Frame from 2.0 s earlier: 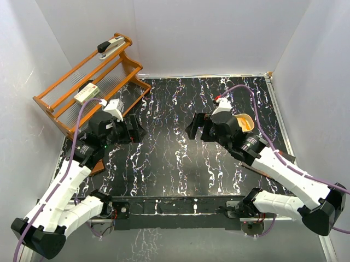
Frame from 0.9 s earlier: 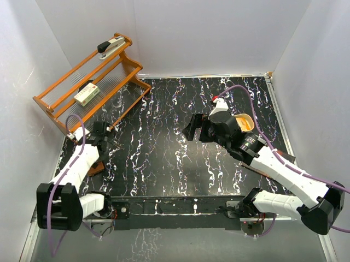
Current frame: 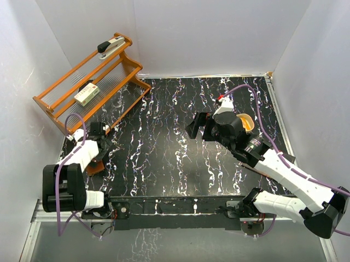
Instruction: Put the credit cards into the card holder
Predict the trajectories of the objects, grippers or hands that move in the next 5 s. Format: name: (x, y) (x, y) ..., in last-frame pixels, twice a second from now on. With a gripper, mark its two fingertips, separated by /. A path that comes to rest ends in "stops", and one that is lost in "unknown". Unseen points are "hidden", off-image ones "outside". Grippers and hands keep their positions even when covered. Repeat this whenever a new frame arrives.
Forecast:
brown leather card holder: (95, 166) (120, 156) (135, 153) (139, 153) (141, 152) (144, 151) (146, 149) (148, 149) (151, 151) stops
robot's left gripper: (94, 164)/(104, 150) (115, 155)/(127, 142) (137, 153)/(150, 143) (128, 151)/(139, 145) (128, 156)/(137, 151) (140, 156)/(144, 153) (138, 159)/(145, 153) (136, 159)/(142, 152) (137, 158)/(144, 151) (144, 162)/(150, 155) (143, 161)/(149, 154)
robot's right gripper: (186, 127)/(206, 128) (189, 126)/(209, 127) (190, 126)/(210, 128) (186, 130)/(204, 132) (184, 133)/(201, 135) (177, 144)/(187, 145) (163, 149)/(170, 148) (152, 150)/(158, 149) (157, 153)/(158, 152) (167, 162)/(168, 162) (160, 153)/(164, 152)

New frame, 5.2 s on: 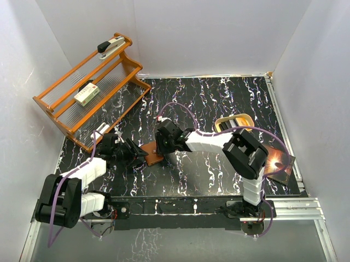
brown leather card holder: (152, 153) (152, 153) (152, 153) (153, 153) (156, 154) (159, 158) (162, 160) stops
robot's left gripper: (141, 161)/(147, 154) (141, 159)/(147, 151) (143, 157)/(148, 150) (148, 154)/(151, 150) (152, 154)/(153, 154) (156, 159)/(156, 159) (157, 162)/(158, 161) stops
robot's right gripper: (157, 153)/(162, 152) (159, 154)/(161, 153) (160, 154)/(162, 154) (161, 154)/(162, 154) (169, 157)/(172, 156) (163, 158)/(170, 157) (161, 159)/(168, 157) (166, 158)/(169, 158) (182, 157)/(184, 156) (170, 160)/(177, 159) (169, 158)/(172, 158)

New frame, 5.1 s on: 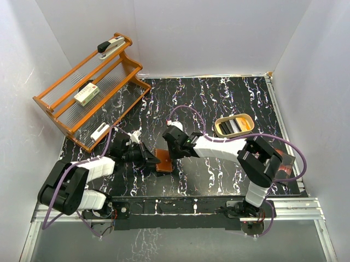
brown leather card holder: (164, 160) (169, 161) (175, 163) (175, 165) (177, 166) (178, 167) (161, 171) (163, 166) (163, 165) stops
robot's left gripper: (160, 162)/(160, 161) (152, 157)/(161, 150) (149, 158)/(159, 152) (147, 166)/(157, 160) (149, 168)/(157, 162) (150, 166)/(158, 160) (137, 158)/(147, 152) (146, 165)/(154, 159) (150, 165)/(158, 159) (153, 165)/(156, 163) (156, 162)/(157, 161)
robot's right gripper: (171, 156)/(172, 156) (173, 157)/(175, 157) (177, 157)/(178, 157) (170, 157)/(171, 157) (181, 157)/(182, 157) (185, 160)/(186, 160) (160, 159)/(161, 159) (182, 160)/(183, 160) (180, 159)/(181, 159) (184, 163)/(185, 164) (182, 161)/(186, 162)

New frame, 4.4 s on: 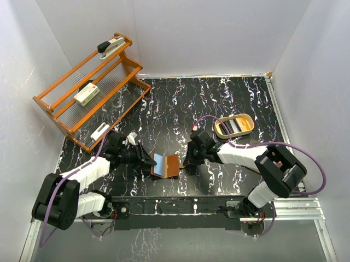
robot's right gripper: (184, 164)/(185, 164) (183, 162)/(186, 163) (160, 157)/(172, 156) (159, 163)/(171, 162) (158, 165)/(170, 164) (158, 171)/(171, 170) (156, 170)/(170, 170) (155, 171)/(171, 171) (156, 171)/(170, 170) (160, 169)/(172, 169) (167, 164)/(181, 164)

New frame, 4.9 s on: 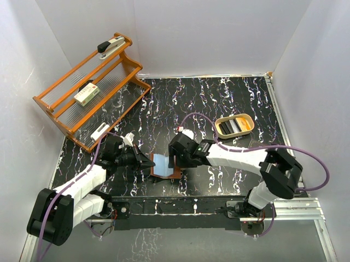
robot's right gripper: (170, 166)/(184, 165) (157, 165)/(169, 164) (158, 168)/(169, 167) (164, 171)/(169, 170) (164, 170)/(168, 170) (164, 170)/(168, 170) (164, 170)/(168, 170) (164, 170)/(168, 170) (162, 169)/(170, 168) (158, 165)/(170, 164) (156, 167)/(169, 165)

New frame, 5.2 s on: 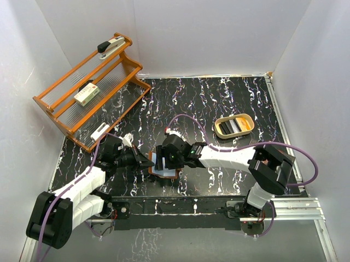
robot's right gripper: (156, 168)/(168, 166) (162, 167)/(176, 166) (172, 168)/(184, 166) (170, 164)/(182, 162) (185, 136)/(197, 134) (218, 120)/(230, 117) (221, 123)/(234, 119) (223, 126)/(232, 123) (224, 128)/(235, 124) (230, 126)/(241, 122) (235, 123)/(246, 120)

